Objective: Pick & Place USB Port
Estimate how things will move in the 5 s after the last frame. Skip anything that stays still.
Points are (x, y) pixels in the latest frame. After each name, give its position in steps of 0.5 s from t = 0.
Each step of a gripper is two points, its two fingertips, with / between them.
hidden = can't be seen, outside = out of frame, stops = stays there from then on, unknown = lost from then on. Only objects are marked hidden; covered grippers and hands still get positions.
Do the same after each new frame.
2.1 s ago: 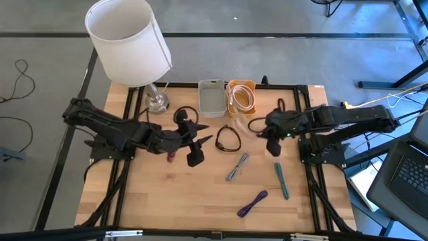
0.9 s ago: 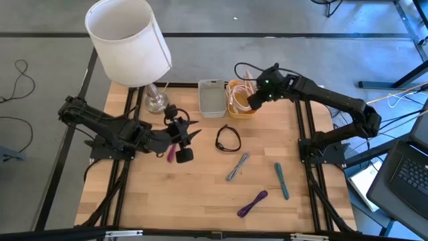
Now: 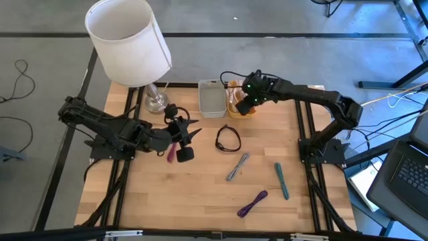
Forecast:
black coiled cable: (228, 139) (228, 139) (228, 139) (228, 139) (228, 139) (228, 139) (228, 139) (228, 139) (230, 137) (236, 134) (241, 131)
robot's right gripper: (245, 102)/(245, 102) (240, 107)/(242, 104) (238, 98)/(243, 93) (250, 127)/(250, 122) (260, 164)/(260, 159) (253, 178)/(254, 173) (238, 171)/(239, 165) (229, 160)/(229, 154) (229, 152)/(230, 147) (228, 152)/(229, 148) (243, 147)/(243, 146)

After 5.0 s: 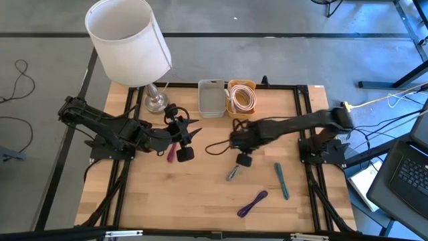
black coiled cable: (241, 131) (241, 117) (240, 103) (240, 93) (241, 94) stops
robot's left gripper: (199, 121)/(202, 128) (200, 119)/(202, 126) (200, 119)/(202, 126) (200, 119)/(202, 126) (199, 119)/(202, 126) (199, 119)/(202, 126) (199, 119)/(202, 126) (199, 119)/(202, 126) (200, 146)/(200, 153) (180, 160)/(184, 162) (170, 150)/(179, 155)
robot's right gripper: (243, 147)/(243, 146) (246, 109)/(246, 109) (240, 103)/(240, 102) (237, 102)/(237, 101) (239, 104)/(239, 104) (237, 106)/(238, 104) (237, 106)/(241, 101) (242, 100)/(246, 94) (265, 118)/(267, 113) (270, 120)/(271, 113) (270, 121)/(271, 113)

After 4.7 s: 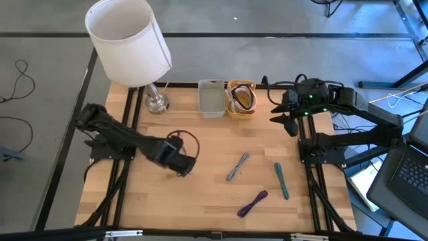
red bundled cable: (175, 147) (175, 147) (176, 149) (177, 150) (190, 149) (215, 141) (217, 117) (212, 97) (215, 94) (216, 87) (212, 89)
robot's left gripper: (175, 157)/(181, 160) (168, 147)/(177, 152) (167, 149)/(176, 153) (174, 153)/(175, 153) (187, 158)/(188, 158) (217, 147)/(217, 147) (217, 124)/(217, 124) (212, 103)/(212, 103) (216, 103)/(217, 103) (215, 92)/(215, 92) (213, 96)/(213, 96)
robot's right gripper: (270, 120)/(271, 113) (270, 120)/(271, 113) (269, 119)/(271, 112) (268, 118)/(269, 110) (268, 115)/(269, 108) (266, 113)/(268, 106) (266, 114)/(267, 107) (264, 112)/(266, 105) stops

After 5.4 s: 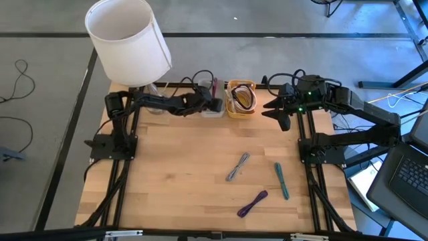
teal bundled cable: (282, 181) (282, 181) (282, 181) (282, 181) (282, 181) (282, 181) (282, 181) (282, 181) (282, 181) hidden (257, 132)
robot's left gripper: (214, 99)/(214, 100) (212, 99)/(213, 99) (212, 100)/(214, 100) (212, 98)/(217, 99) (230, 103)/(233, 106) (233, 143)/(233, 148) (210, 122)/(212, 126) (210, 116)/(212, 121) (210, 116)/(212, 121) (210, 116)/(212, 120) (225, 119)/(225, 124)
robot's right gripper: (262, 114)/(263, 107) (262, 114)/(263, 107) (262, 114)/(263, 107) (262, 114)/(263, 107) (263, 116)/(264, 110) (287, 147)/(290, 142) (277, 183)/(279, 180) (276, 180)/(282, 176) (278, 180)/(283, 175) (268, 163)/(268, 163) (256, 132)/(256, 131)

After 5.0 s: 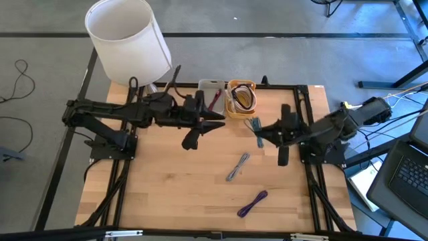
teal bundled cable: (257, 132) (243, 128) (233, 125) (228, 125) (226, 124) (242, 135) (236, 128) (223, 115) (210, 102) stops
robot's left gripper: (225, 119)/(225, 124) (231, 117)/(230, 125) (231, 116)/(230, 127) (230, 120)/(230, 123) (230, 120)/(230, 120) (245, 135)/(245, 136) (232, 104)/(232, 104) (217, 88)/(218, 89) (214, 94)/(214, 94) (210, 94)/(211, 95) (211, 98)/(212, 98)
robot's right gripper: (256, 132)/(256, 131) (242, 128)/(242, 127) (233, 123)/(233, 122) (226, 127)/(226, 126) (234, 125)/(234, 117) (269, 115)/(270, 104) (269, 118)/(270, 109) (267, 120)/(268, 111) stops

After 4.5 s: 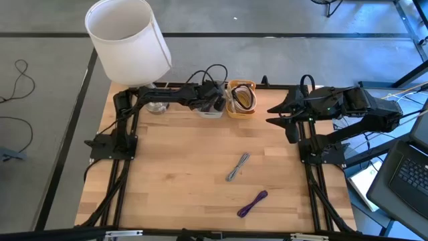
gray bundled cable: (238, 167) (238, 167) (238, 167) (238, 167) (238, 167) (238, 167) (238, 167) (238, 167) (238, 167) (239, 163) (248, 142)
robot's left gripper: (210, 94)/(211, 95) (211, 98)/(212, 98) (211, 96)/(216, 98) (234, 93)/(238, 97) (233, 161)/(234, 166) (234, 160)/(236, 165) (224, 125)/(227, 132) (223, 121)/(226, 128) stops
robot's right gripper: (266, 120)/(268, 112) (266, 122)/(268, 113) (266, 122)/(268, 113) (267, 122)/(268, 114) (269, 126)/(270, 117) (271, 150)/(270, 142) (253, 175)/(248, 168) (243, 171)/(239, 165) (238, 171)/(235, 165) (235, 167)/(235, 166) (247, 144)/(247, 144)

